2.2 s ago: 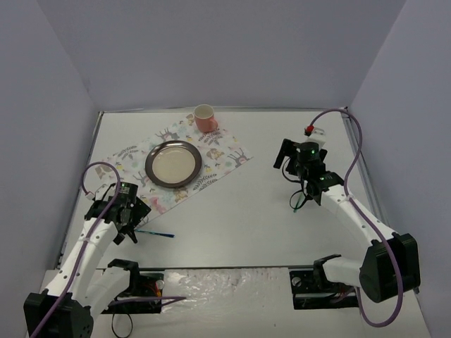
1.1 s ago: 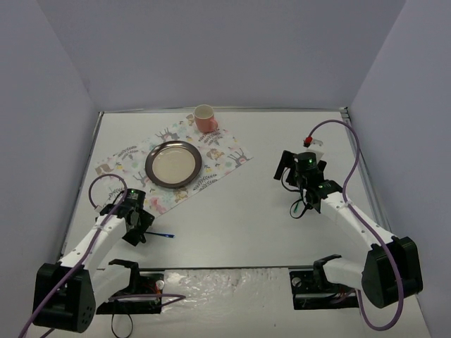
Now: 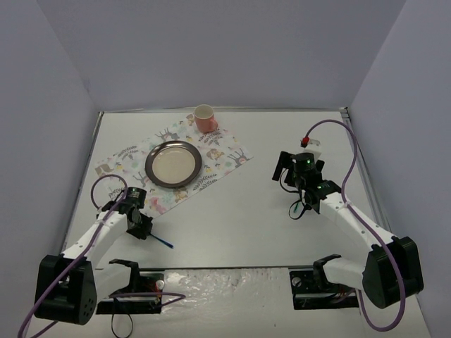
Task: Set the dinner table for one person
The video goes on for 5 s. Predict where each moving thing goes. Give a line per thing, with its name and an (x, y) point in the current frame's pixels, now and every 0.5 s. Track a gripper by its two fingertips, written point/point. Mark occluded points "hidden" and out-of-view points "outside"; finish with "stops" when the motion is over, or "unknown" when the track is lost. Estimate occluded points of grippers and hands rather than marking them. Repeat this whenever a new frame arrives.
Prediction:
iridescent spoon: (149, 233) (141, 227) (158, 179) (198, 144) (209, 148) (212, 148) (213, 151) stops
robot's left gripper: (147, 233)/(147, 232) (139, 226)/(140, 225) (161, 177)/(162, 176) (203, 143)/(203, 143) (210, 150)/(211, 150) (213, 150)/(214, 149) (214, 154)/(215, 154) (214, 154)/(216, 153) (211, 150)/(219, 144) (190, 155)/(206, 152) (119, 193)/(146, 184)
robot's right gripper: (276, 171)/(301, 176) (275, 170)/(300, 176) (273, 169)/(298, 174) (270, 161)/(295, 165) (272, 163)/(298, 168) (273, 164)/(299, 168) (274, 165)/(300, 169) (274, 166)/(300, 170) (282, 166)/(308, 172) (290, 180)/(313, 191) (295, 190)/(313, 199)

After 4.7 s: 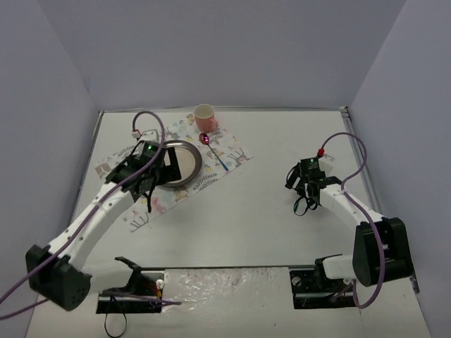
iridescent fork: (304, 188) (303, 187) (302, 186) (259, 178) (191, 163) (156, 177) (141, 186) (139, 187) (139, 188) (140, 192) (139, 192)
robot's left gripper: (149, 178)/(174, 173) (113, 201)/(141, 191) (112, 202)/(140, 192) (108, 199)/(137, 189) (93, 196)/(125, 183) (82, 199)/(115, 185) (83, 212)/(114, 197) (83, 217)/(115, 202) stops
robot's right gripper: (292, 186)/(313, 197) (296, 187)/(311, 194) (302, 186)/(304, 187) (262, 162)/(263, 162) (190, 160)/(191, 160) (153, 179)/(154, 178) (140, 188)/(141, 187) (137, 188)/(138, 187) (138, 188)/(139, 188) (141, 193)/(142, 192) (138, 194)/(139, 193)

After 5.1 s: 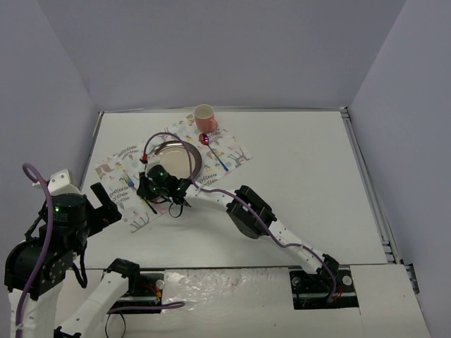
robot's left gripper: (83, 220)/(115, 205) (83, 220)/(115, 205) (93, 212)/(123, 198) (106, 211)/(135, 197) (138, 207)/(159, 194) (154, 199)/(173, 186) (155, 204)/(174, 192) (154, 207)/(173, 195) (152, 210)/(171, 198) (137, 186)/(161, 174) (121, 197)/(148, 187)
robot's right gripper: (137, 194)/(139, 193) (136, 194)/(146, 190) (180, 155)/(203, 148) (259, 146)/(284, 147) (251, 159)/(275, 158) (251, 164)/(275, 162) (251, 164)/(275, 162) (252, 164)/(276, 162) (251, 165)/(274, 162) (228, 165)/(249, 154) (223, 171)/(242, 159)

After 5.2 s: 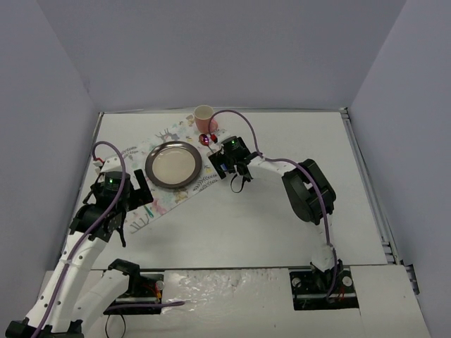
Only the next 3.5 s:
robot's left gripper: (118, 200)/(145, 191) (116, 202)/(144, 194) (116, 202)/(144, 194) (115, 202)/(143, 193) (87, 196)/(120, 185) (62, 224)/(98, 212) (69, 232)/(104, 223) (78, 241)/(111, 233)
robot's right gripper: (222, 170)/(241, 157) (223, 168)/(242, 155) (224, 167)/(243, 155) (226, 167)/(246, 156) (254, 128)/(284, 123) (320, 148)/(354, 155) (344, 173)/(377, 183) (339, 176)/(373, 184)

